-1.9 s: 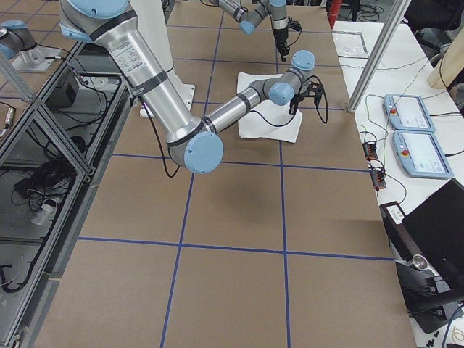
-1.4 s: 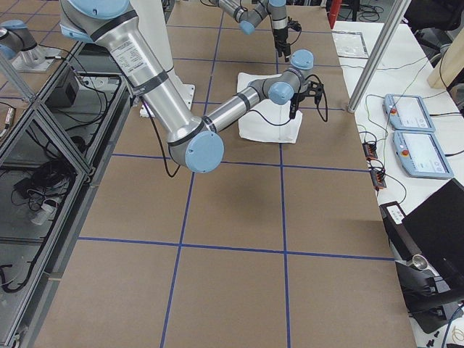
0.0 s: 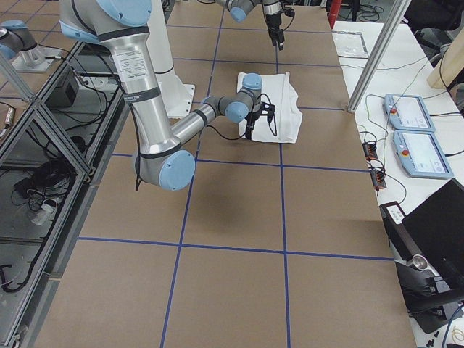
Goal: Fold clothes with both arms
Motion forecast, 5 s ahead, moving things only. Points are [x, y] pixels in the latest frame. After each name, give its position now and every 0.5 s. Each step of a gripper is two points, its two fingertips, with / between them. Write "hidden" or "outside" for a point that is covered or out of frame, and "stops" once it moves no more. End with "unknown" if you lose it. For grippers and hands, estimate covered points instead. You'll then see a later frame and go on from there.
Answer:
white garment: [269, 108] [269, 108] [269, 108] [269, 108] [265, 120] [248, 133] [222, 140] [219, 142] stops
robot's left gripper: [274, 47]/[280, 51] [274, 47]/[280, 51] [274, 47]/[280, 50] [274, 46]/[280, 50] [274, 46]/[280, 50] [275, 46]/[281, 50] [275, 46]/[281, 49] [270, 50]/[275, 54] [246, 69]/[252, 74] [224, 87]/[231, 93] [223, 95]/[230, 101]
robot's right gripper: [253, 125]/[250, 138] [247, 128]/[244, 141] [245, 132]/[243, 138] [248, 132]/[248, 132] [242, 141]/[242, 141] [212, 144]/[212, 145] [172, 142]/[172, 143] [177, 130]/[175, 140] [221, 102]/[217, 120] [238, 91]/[234, 110] [239, 91]/[236, 109]

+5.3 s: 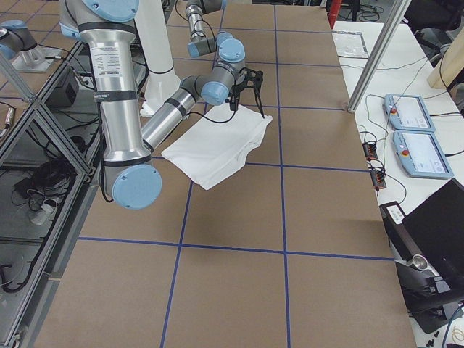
white garment: [218, 143] [218, 143] [219, 142] [230, 134] [248, 118] [262, 108] [266, 109] [270, 109] stops
robot's left gripper: [220, 97]/[226, 103] [220, 100]/[224, 104] [223, 102]/[224, 102] [241, 94]/[241, 94] [271, 80]/[271, 80] [294, 82]/[294, 82] [306, 86]/[307, 86] [307, 80]/[311, 83] [292, 69]/[296, 74] [272, 52]/[274, 56] [261, 43]/[262, 47]
robot's right gripper: [239, 91]/[236, 109] [239, 91]/[236, 109] [239, 91]/[235, 110] [240, 92]/[236, 110] [244, 92]/[241, 110] [247, 92]/[244, 110] [248, 94]/[245, 112] [248, 97]/[244, 114] [250, 97]/[247, 111] [260, 101]/[259, 112] [263, 107]/[262, 116]

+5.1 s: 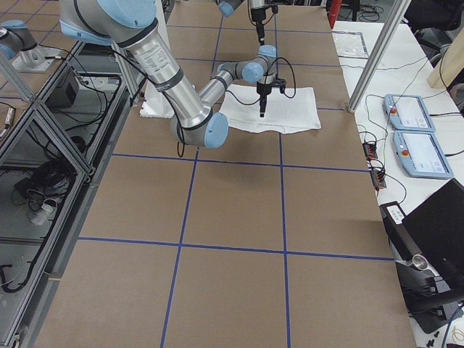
robot's right gripper: [262, 107]/[261, 117] [256, 112]/[256, 121] [254, 116]/[254, 125] [253, 118]/[253, 126] [252, 124]/[253, 132] [249, 134]/[251, 143] [247, 125]/[249, 134] [234, 111]/[238, 121] [225, 111]/[230, 119] [226, 111]/[231, 119] [226, 115]/[232, 123]

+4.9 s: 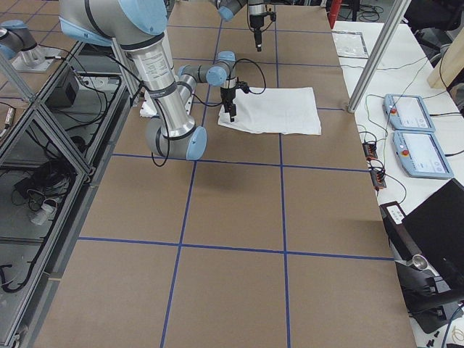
robot's left gripper: [257, 49]/[259, 52] [258, 49]/[259, 53] [257, 49]/[259, 53] [249, 58]/[251, 62] [234, 78]/[237, 83] [234, 85]/[237, 90] [228, 87]/[231, 93] [225, 88]/[228, 93] stops
robot's right gripper: [227, 114]/[232, 122] [225, 117]/[230, 125] [222, 121]/[227, 129] [225, 110]/[229, 120] [233, 96]/[235, 108] [235, 93]/[237, 106] stops

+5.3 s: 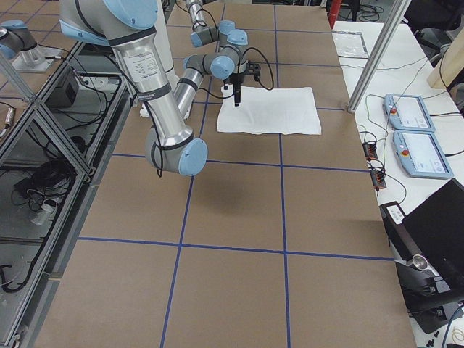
white garment: [269, 111] [269, 111] [269, 111] [269, 111] [269, 111] [269, 111] [269, 111] [269, 111] [269, 111] [270, 110] [259, 108]
robot's left gripper: [225, 90]/[225, 90] [225, 88]/[225, 88] [225, 87]/[225, 88] [225, 88]/[225, 88] [225, 88]/[225, 88] [225, 88]/[225, 88] [225, 88]/[225, 88] [225, 88]/[225, 88] [225, 88]/[225, 88] [225, 88]/[225, 88] [220, 81]/[220, 82]
robot's right gripper: [235, 93]/[236, 106] [233, 96]/[228, 108] [229, 106]/[221, 116] [228, 112]/[219, 121] [225, 117]/[216, 126] [224, 119]/[215, 128] [224, 120]/[215, 129] [223, 121]/[216, 128] [220, 123]/[220, 124] [223, 117]/[223, 118] [219, 111]/[218, 111]

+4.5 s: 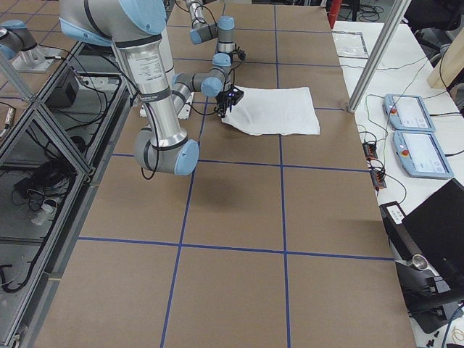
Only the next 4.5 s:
white garment: [270, 110] [258, 108] [247, 105] [245, 104] [251, 104] [257, 104] [258, 104] stops
robot's left gripper: [225, 87]/[225, 88] [219, 81]/[219, 81] [197, 72]/[197, 72] [206, 68]/[206, 68] [236, 65]/[236, 65] [256, 70]/[256, 70] [263, 75]/[263, 76] [265, 75]/[266, 75] [267, 69]/[274, 72] [270, 52]/[274, 56]
robot's right gripper: [223, 117]/[223, 118] [218, 110]/[218, 111] [198, 104]/[198, 105] [217, 95]/[216, 96] [247, 95]/[246, 96] [265, 98]/[264, 99] [270, 101]/[269, 102] [271, 100]/[269, 102] [277, 97]/[270, 106] [285, 99]/[278, 112]

